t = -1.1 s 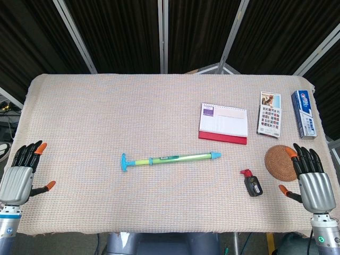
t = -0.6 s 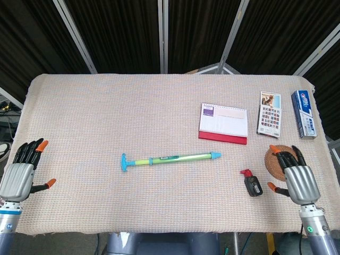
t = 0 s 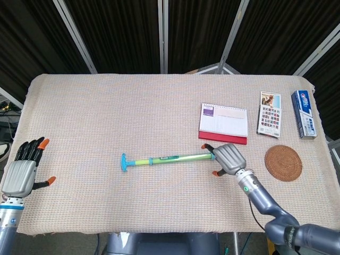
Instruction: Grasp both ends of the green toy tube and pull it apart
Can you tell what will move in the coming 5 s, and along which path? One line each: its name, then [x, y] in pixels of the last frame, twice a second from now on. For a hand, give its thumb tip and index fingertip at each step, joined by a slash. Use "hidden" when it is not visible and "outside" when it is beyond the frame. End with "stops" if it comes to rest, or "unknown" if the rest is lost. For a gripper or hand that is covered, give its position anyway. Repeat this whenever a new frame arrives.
green toy tube with blue ends: [170, 159] [170, 159] [170, 159] [171, 159] [173, 162] [174, 165] [172, 166] [172, 167] [172, 167] [172, 166] [171, 163]
left robot hand: [55, 177]/[49, 139] [57, 177]/[50, 140] [57, 177]/[51, 140] [60, 177]/[56, 139] [84, 173]/[84, 144] [119, 171]/[123, 157] [131, 175]/[134, 165] [134, 176]/[137, 167] [134, 176]/[136, 169] [132, 175]/[133, 168] [126, 171]/[126, 164]
right robot hand: [213, 172]/[202, 148] [205, 166]/[197, 148] [206, 162]/[201, 150] [207, 162]/[203, 153] [208, 164]/[205, 156] [210, 166]/[207, 158] [209, 167]/[206, 158] [209, 167]/[205, 159] [209, 167]/[205, 159] [210, 166]/[207, 158] [214, 164]/[211, 155]

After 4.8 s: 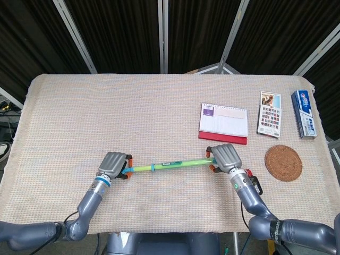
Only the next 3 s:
green toy tube with blue ends: [172, 165] [171, 160] [172, 155] [173, 153] [173, 152] [172, 152] [169, 155]
left robot hand: [131, 173]/[130, 166] [120, 169]/[119, 162] [110, 166]/[109, 159] [105, 163]/[104, 157] [102, 162]/[101, 156] [97, 161]/[96, 143] [92, 161]/[92, 126]
right robot hand: [210, 166]/[208, 157] [220, 160]/[218, 151] [232, 152]/[231, 143] [240, 150]/[238, 141] [243, 149]/[242, 141] [247, 152]/[247, 133] [249, 157]/[249, 121]

